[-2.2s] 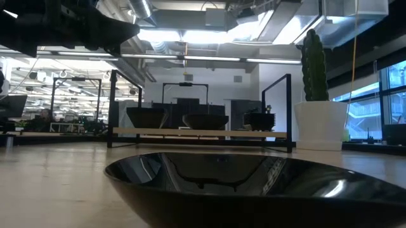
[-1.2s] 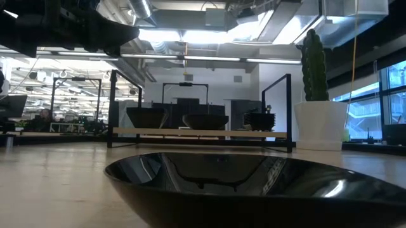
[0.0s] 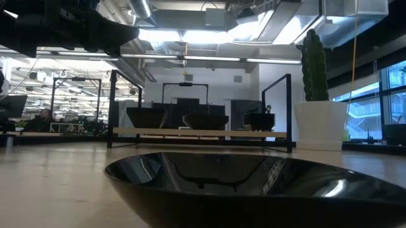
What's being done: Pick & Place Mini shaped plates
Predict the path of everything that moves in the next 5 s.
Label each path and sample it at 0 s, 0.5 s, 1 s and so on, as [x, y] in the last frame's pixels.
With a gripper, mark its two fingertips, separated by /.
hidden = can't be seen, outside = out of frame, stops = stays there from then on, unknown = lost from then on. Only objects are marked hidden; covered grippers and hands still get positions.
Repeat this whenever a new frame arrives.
black square mini plate: hidden [280, 43] [252, 67] [249, 93] [254, 107] [257, 109] [259, 112] [261, 115] stops
robot's left gripper: [138, 33]/[138, 32] [138, 33]/[138, 32] [138, 33]/[138, 32] [138, 33]/[138, 32] [138, 34]/[138, 33] [138, 34]/[138, 33] [138, 34]/[138, 33] [138, 34]/[138, 33] [138, 35]/[138, 35] [138, 35]/[138, 35] [137, 47]/[137, 47]
robot's right gripper: outside [302, 46]/[301, 46] [263, 70]/[263, 70] [259, 95]/[259, 95] [260, 110]/[260, 110] [264, 111]/[264, 111] [267, 113]/[267, 112] [268, 99]/[267, 97] outside outside outside

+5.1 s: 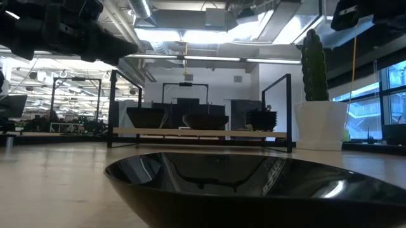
black leaf-shaped mini plate: [261, 195] [261, 195] [261, 195] [261, 195] [261, 195] [261, 195] [261, 195] [261, 195] [256, 138] [249, 66] [225, 15]
robot's left gripper: [137, 48]/[137, 48] [137, 48]/[137, 48] [146, 8]/[142, 8] [147, 65]/[82, 90] [175, 123]/[107, 143] [181, 111]/[120, 139] [175, 129]/[108, 162] [166, 161]/[84, 201] [181, 171]/[146, 189] [188, 87]/[188, 88] outside

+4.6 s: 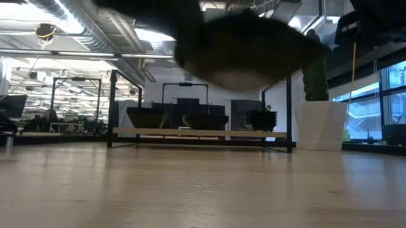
black leaf-shaped mini plate: [247, 52] [221, 30] [207, 86] [208, 109] [208, 113] [207, 119] stops
robot's left gripper: [197, 52]/[197, 52] outside [207, 89]/[207, 89] [206, 105]/[206, 105] [205, 105]/[203, 108] [208, 87]/[204, 91] [162, 50]/[161, 50] [132, 20]/[132, 20] [134, 35]/[134, 35] stops
robot's right gripper: outside outside outside outside outside outside/[349, 0] [352, 2]/[349, 4] [350, 9]/[348, 10] [336, 8]/[335, 9] outside outside

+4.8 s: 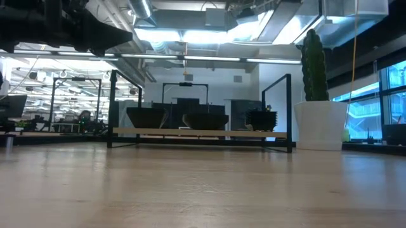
black square mini plate: hidden hidden hidden hidden hidden hidden [272, 26] [258, 69] [258, 97] [257, 101] [257, 100]
robot's right gripper: outside outside outside outside outside outside [280, 19]/[280, 19] [265, 82]/[265, 82] [264, 99]/[264, 99] stops

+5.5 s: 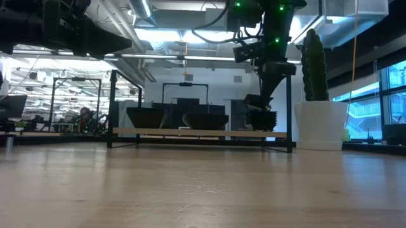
black square mini plate: [258, 101] [260, 102] [262, 104] [262, 108] [262, 111] stops
robot's left gripper: [131, 44]/[131, 43] [131, 44]/[131, 43] [131, 44]/[131, 43] [131, 44]/[131, 44] [131, 44]/[131, 44] [131, 45]/[131, 45] [130, 37]/[130, 37] [119, 9]/[119, 9] [96, 23]/[96, 23] [100, 44]/[100, 44] [100, 44]/[100, 44]
robot's right gripper: [262, 102]/[262, 102] [266, 103]/[266, 103] [266, 104]/[265, 104] [266, 105]/[265, 103] [265, 103]/[264, 100] [263, 106]/[262, 104] [229, 17]/[228, 19] [292, 3]/[292, 4] [324, 7]/[324, 7] [330, 33]/[329, 33] [329, 43]/[329, 43]

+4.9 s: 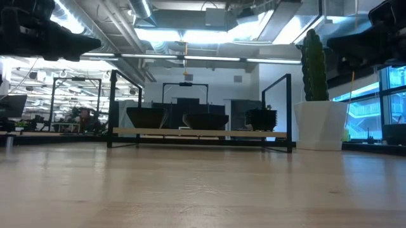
robot's right gripper: [329, 44]/[329, 44] [324, 48]/[324, 49] stops

